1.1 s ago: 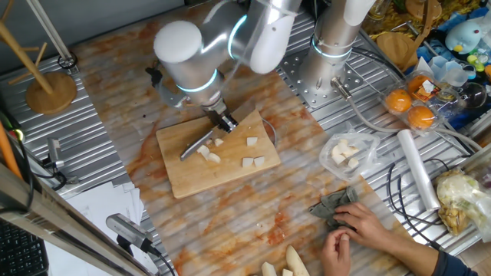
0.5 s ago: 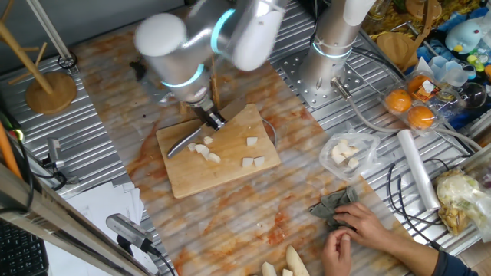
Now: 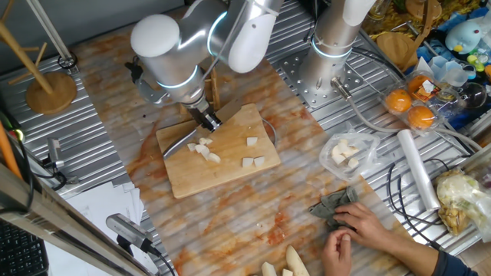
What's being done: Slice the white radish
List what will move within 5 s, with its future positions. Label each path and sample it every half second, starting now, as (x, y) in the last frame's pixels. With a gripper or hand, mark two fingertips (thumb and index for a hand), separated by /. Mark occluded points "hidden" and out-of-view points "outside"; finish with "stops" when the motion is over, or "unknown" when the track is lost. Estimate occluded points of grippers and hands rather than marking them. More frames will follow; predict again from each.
steel kitchen knife: (205, 126) (206, 127) (210, 125) (201, 116) (192, 106) (185, 97) (187, 87) (188, 86) (188, 86) (188, 82) (189, 77)
hand on the left: (347, 235)/(345, 230) (347, 236)/(345, 230) (347, 237)/(346, 232) (347, 239)/(348, 235) (346, 241)/(351, 239) (347, 242)/(351, 241) (350, 238)/(348, 236) stops
gripper: (213, 129)/(212, 129) (213, 131)/(213, 130) (219, 129)/(218, 129) (221, 112)/(221, 112) (204, 112)/(204, 112) (192, 99)/(192, 99) (196, 88)/(195, 88) (197, 88)/(197, 88) (196, 90)/(196, 90) (197, 89)/(197, 89) (197, 83)/(197, 82)

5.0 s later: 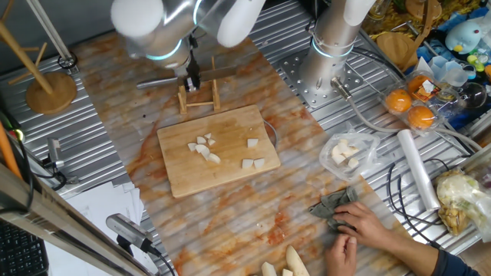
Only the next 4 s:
steel kitchen knife: (189, 77) (189, 79) (188, 83) (188, 87) (189, 90) (190, 93) stops
gripper: (198, 81)/(198, 81) (197, 83)/(197, 83) (196, 88)/(195, 88) (195, 92)/(195, 92) (196, 96)/(196, 96) (196, 97)/(196, 95) (197, 95)/(193, 85) (201, 84)/(197, 75) (210, 83)/(210, 82)

